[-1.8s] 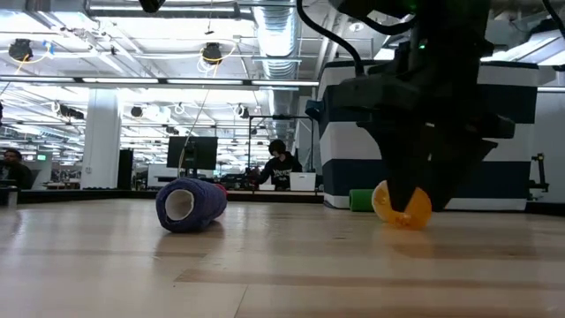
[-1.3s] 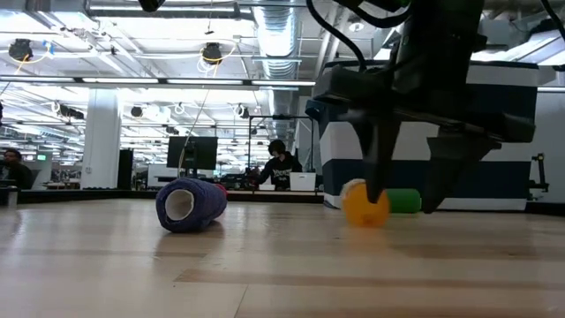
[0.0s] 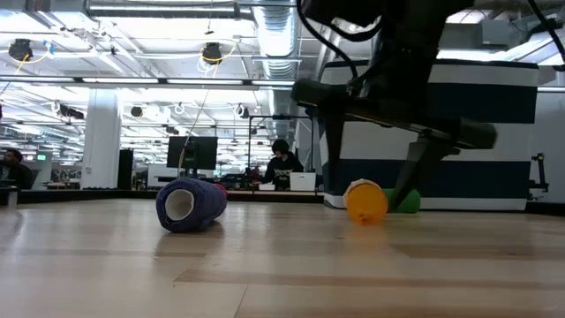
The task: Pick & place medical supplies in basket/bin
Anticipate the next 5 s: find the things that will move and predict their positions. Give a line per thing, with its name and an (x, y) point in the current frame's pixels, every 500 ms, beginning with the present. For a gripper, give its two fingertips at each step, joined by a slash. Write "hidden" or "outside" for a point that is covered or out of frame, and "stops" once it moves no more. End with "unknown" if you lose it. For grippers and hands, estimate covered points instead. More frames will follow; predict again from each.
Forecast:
orange pill bottle: (365, 201) (358, 201) (368, 202) (377, 202) (379, 203) (342, 137) (286, 37) hidden hidden hidden hidden
robot's right gripper: (330, 216)/(382, 232) (328, 218)/(381, 232) (344, 224)/(394, 234) (354, 228)/(395, 236) (361, 229)/(394, 235) (327, 210)/(369, 236) outside/(232, 47) outside outside outside outside

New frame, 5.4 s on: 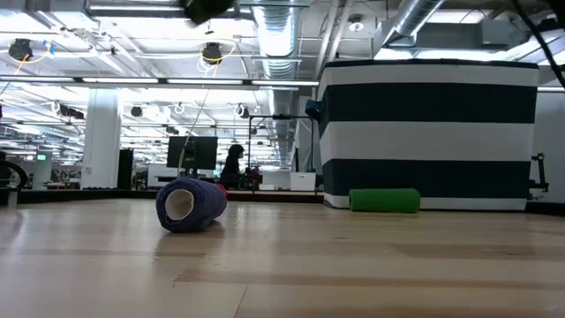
robot's left gripper: outside outside outside outside outside outside outside (223, 29)/(234, 12) (217, 65)/(223, 54) (214, 116)/(227, 110) (196, 161)/(217, 155)

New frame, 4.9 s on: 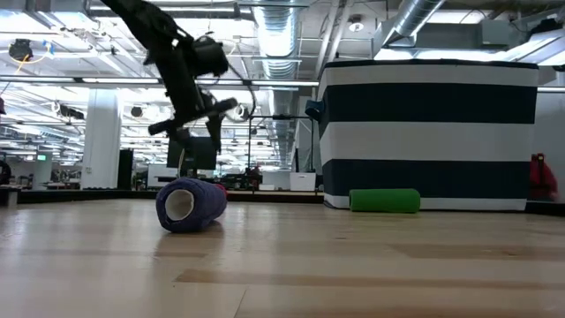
robot's left gripper: (200, 154)/(220, 148) (202, 176)/(224, 169) (199, 189)/(222, 183) (204, 188)/(225, 181) (207, 192)/(220, 188) (231, 136)/(239, 128) (216, 6)/outside outside outside outside outside

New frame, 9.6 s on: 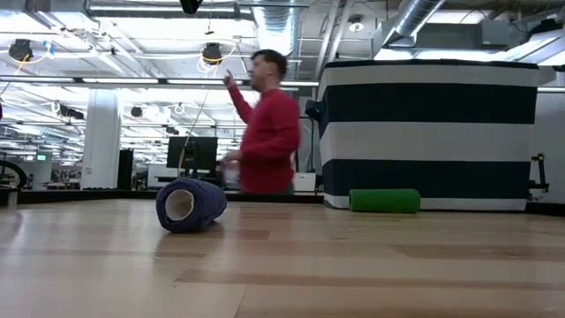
robot's left gripper: outside outside outside outside outside outside outside outside (212, 11)/outside (175, 117)/(157, 90) (198, 182)/(179, 157)

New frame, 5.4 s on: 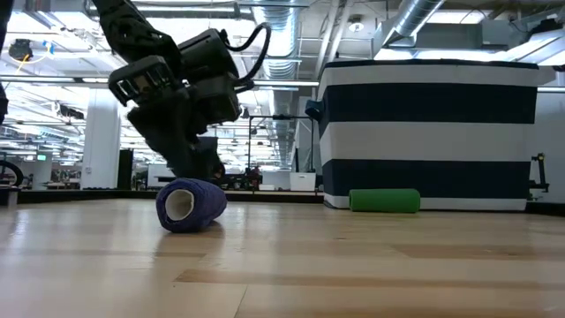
robot's left gripper: (208, 201)/(189, 177) (204, 195)/(192, 178) (205, 179)/(204, 177) (261, 13)/(261, 13) outside outside outside outside (529, 20)/outside (338, 119)/(349, 103) (335, 163)/(344, 143)

